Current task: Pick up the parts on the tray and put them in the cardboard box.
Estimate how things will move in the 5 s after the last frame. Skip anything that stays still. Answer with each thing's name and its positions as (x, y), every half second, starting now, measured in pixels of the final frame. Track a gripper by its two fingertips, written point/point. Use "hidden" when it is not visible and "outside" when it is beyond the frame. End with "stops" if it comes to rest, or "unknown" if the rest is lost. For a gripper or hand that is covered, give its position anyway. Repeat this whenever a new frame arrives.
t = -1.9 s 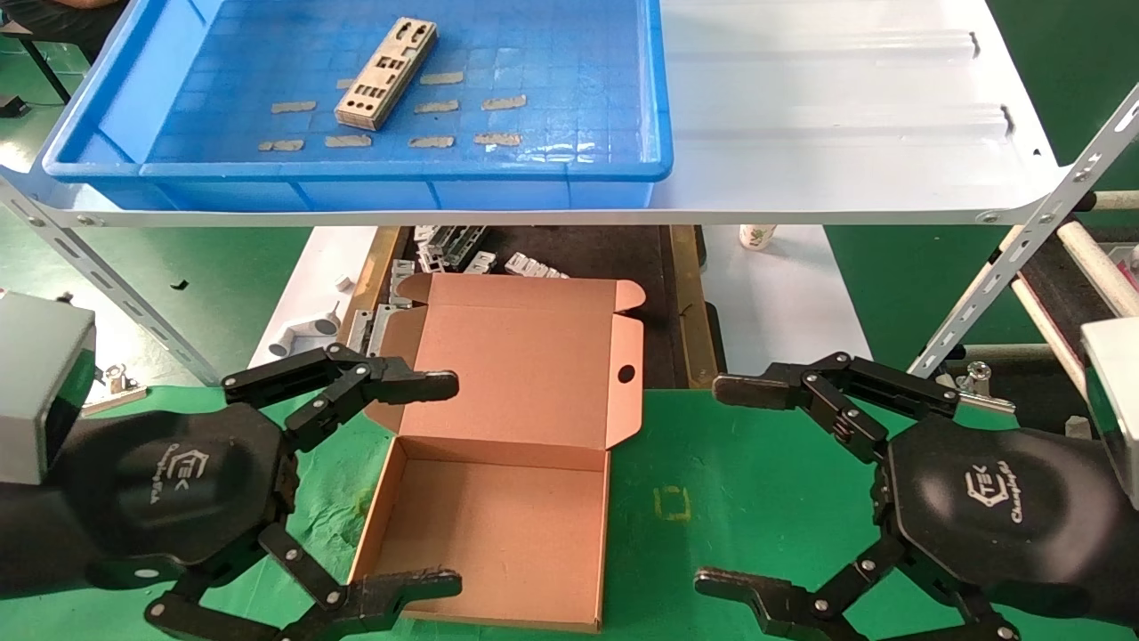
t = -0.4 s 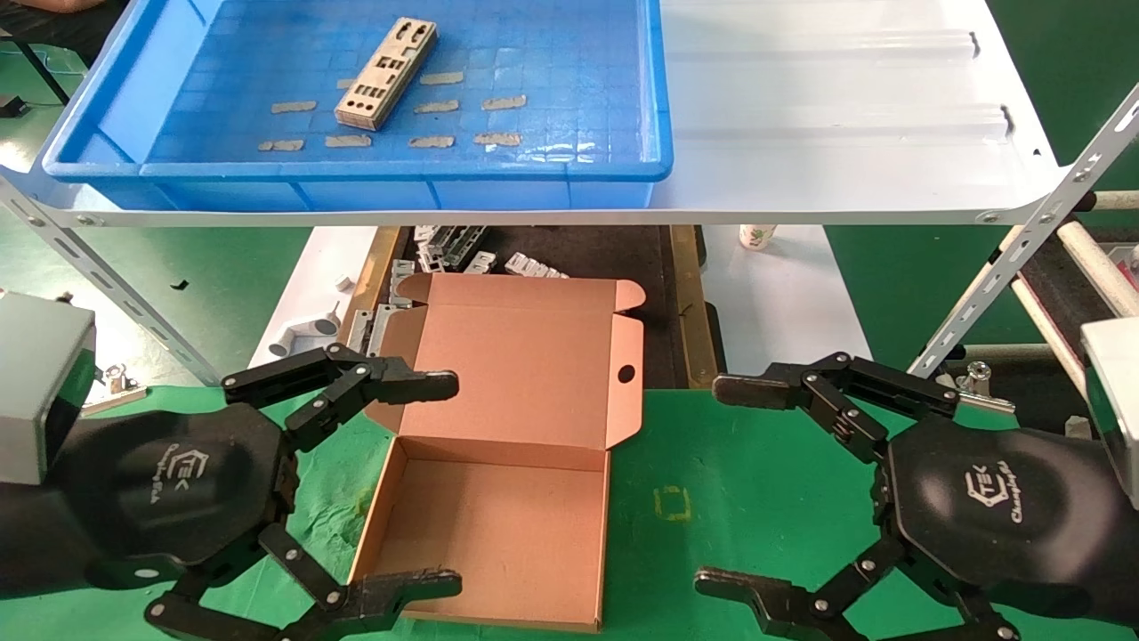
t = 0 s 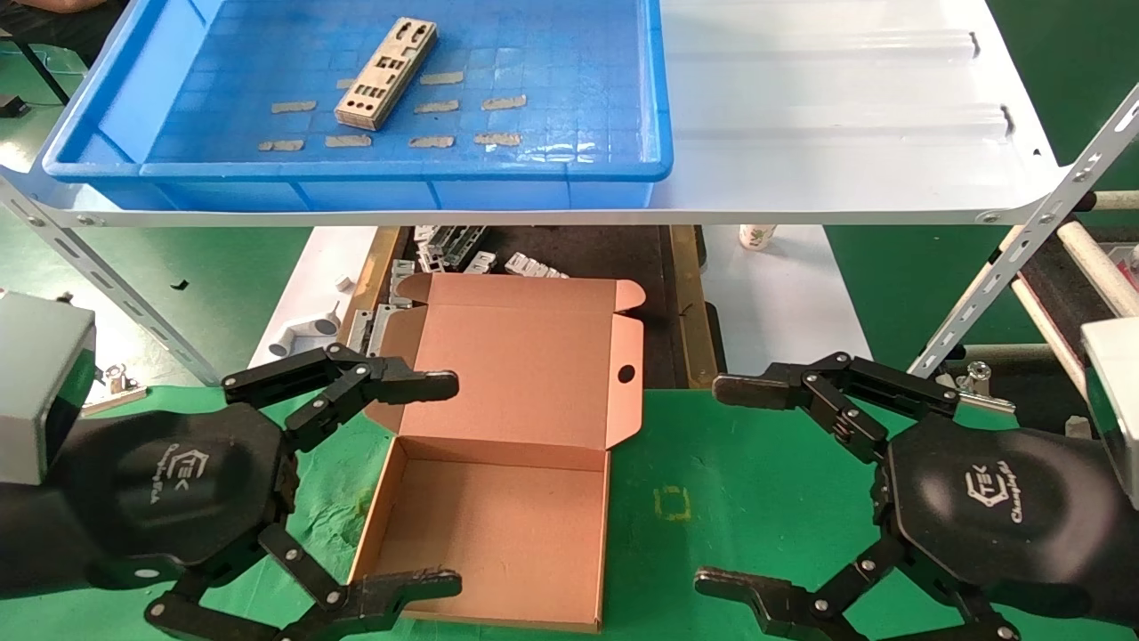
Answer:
metal I/O shield plate: (386, 69) (386, 69) (386, 69) (386, 69) (386, 69) (386, 69) (386, 69) (386, 69) (389, 66) (383, 47) (387, 10)
left gripper: (457, 383)/(461, 582) (457, 383)/(461, 582) (456, 328)/(470, 511) (420, 73)/(484, 148) (352, 55)/(427, 94) (351, 39)/(429, 73) (347, 44)/(425, 73) (358, 50)/(425, 75) (371, 53)/(413, 69) (364, 35)/(403, 51) (367, 6)/(408, 11)
right gripper: (714, 388)/(696, 580) (714, 388)/(696, 580) (714, 388)/(696, 580) (701, 399)/(683, 561) (683, 427)/(671, 515) (675, 458)/(671, 479) stops

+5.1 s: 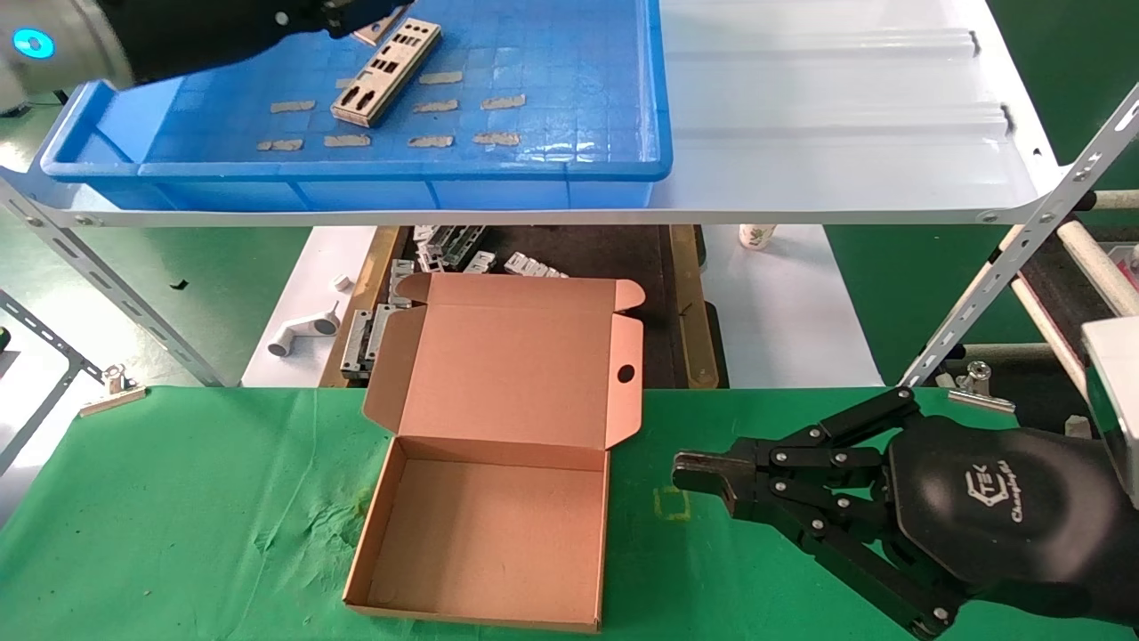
metal I/O shield plate: (388, 2) (461, 145) (484, 393) (495, 525) stops
left gripper: (368, 0)/(409, 2) (448, 120)/(463, 171) (485, 363)/(482, 426) (506, 498)/(499, 552) (512, 497)/(507, 553) (505, 481)/(500, 546) (509, 405)/(507, 515) (501, 375)/(505, 506) (487, 372)/(493, 521) (473, 372)/(480, 540) (460, 377)/(465, 568)
right gripper: (675, 463)/(673, 475) (675, 463)/(673, 475) (676, 463)/(674, 475) (675, 463)/(673, 475) (675, 463)/(673, 475) (675, 463)/(673, 475) (676, 463)/(674, 475) (675, 453)/(670, 485) (687, 430)/(677, 518) (703, 405)/(686, 555) (714, 388)/(694, 579)

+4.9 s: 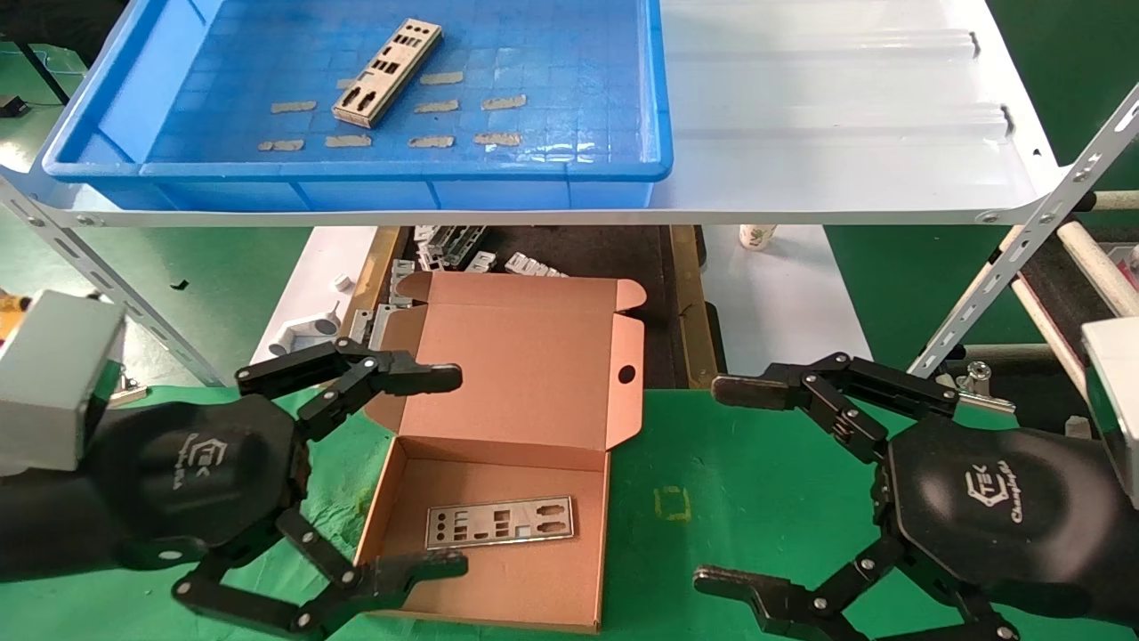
left gripper: (461, 376)/(466, 563) (456, 385)/(457, 589) stops

